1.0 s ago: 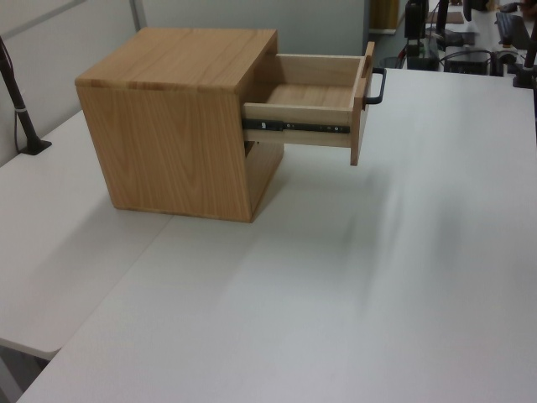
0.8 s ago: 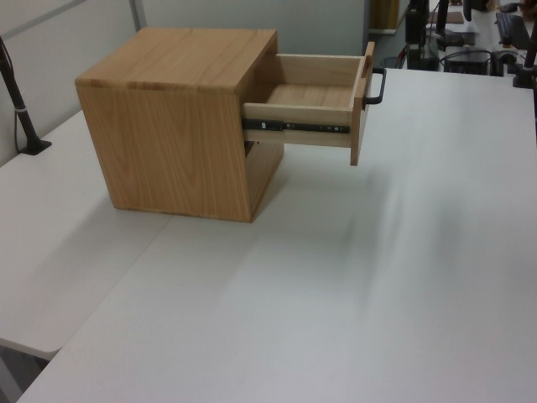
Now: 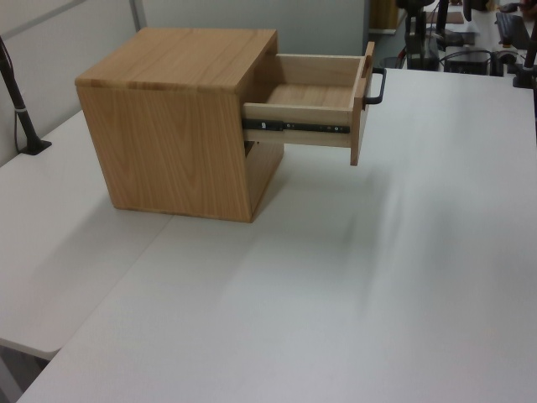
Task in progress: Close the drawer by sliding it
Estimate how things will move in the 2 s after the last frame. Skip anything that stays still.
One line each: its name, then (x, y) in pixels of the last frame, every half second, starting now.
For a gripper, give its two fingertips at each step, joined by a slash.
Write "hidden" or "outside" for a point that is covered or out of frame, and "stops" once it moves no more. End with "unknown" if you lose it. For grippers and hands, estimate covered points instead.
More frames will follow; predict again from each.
wooden drawer with black handle: (302, 100) (288, 99) (245, 96) (214, 95) (203, 94)
robot gripper: (414, 58)/(414, 53) (374, 101)/(374, 96) (325, 104)/(327, 99) (287, 100)/(290, 96) (277, 98)/(279, 94)

